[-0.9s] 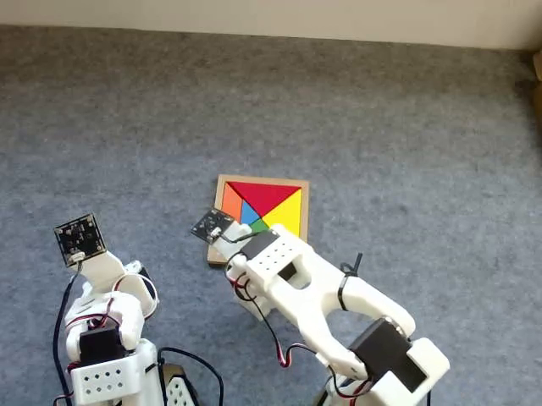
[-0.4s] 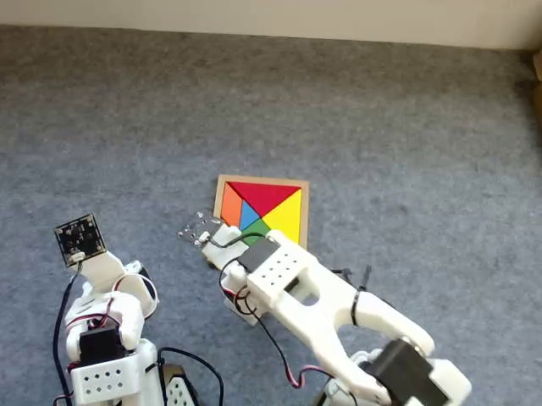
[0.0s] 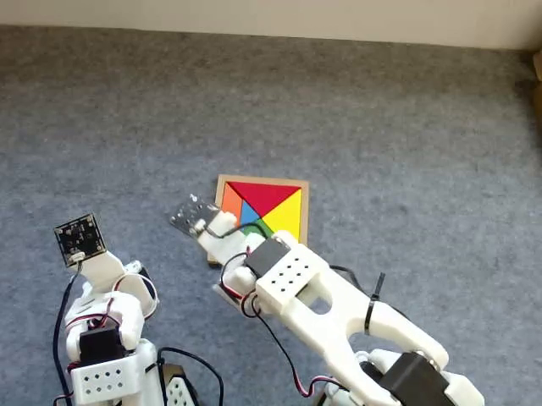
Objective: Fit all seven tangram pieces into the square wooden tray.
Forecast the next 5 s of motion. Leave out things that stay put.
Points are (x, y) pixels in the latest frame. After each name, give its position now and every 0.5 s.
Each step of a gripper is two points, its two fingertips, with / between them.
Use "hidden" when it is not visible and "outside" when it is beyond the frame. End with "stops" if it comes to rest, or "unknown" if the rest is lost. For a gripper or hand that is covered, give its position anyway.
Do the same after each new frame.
square wooden tray with tangram pieces: (260, 221) (260, 221) (261, 221) (268, 220) stops
right gripper: (235, 266)/(242, 259) (232, 256)/(239, 249) (232, 251)/(239, 244) (238, 250)/(244, 244) (237, 249)/(244, 243) (240, 240)/(247, 235) (245, 228)/(253, 223) (251, 216)/(260, 211) (266, 191)/(276, 187) (293, 185)/(302, 180) (336, 207)/(346, 205)

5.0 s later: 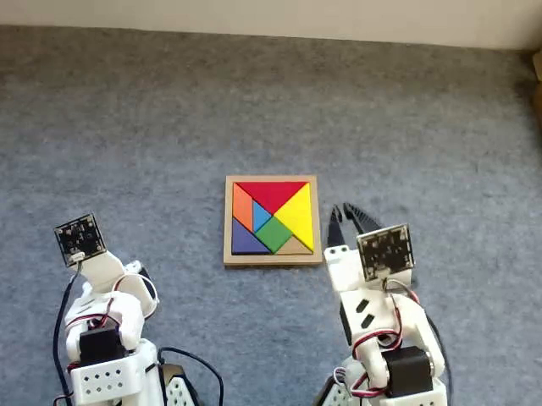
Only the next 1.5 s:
right gripper: (335, 205)/(346, 203) (345, 241)/(354, 240) (346, 279)/(355, 277) (346, 287)/(355, 286)

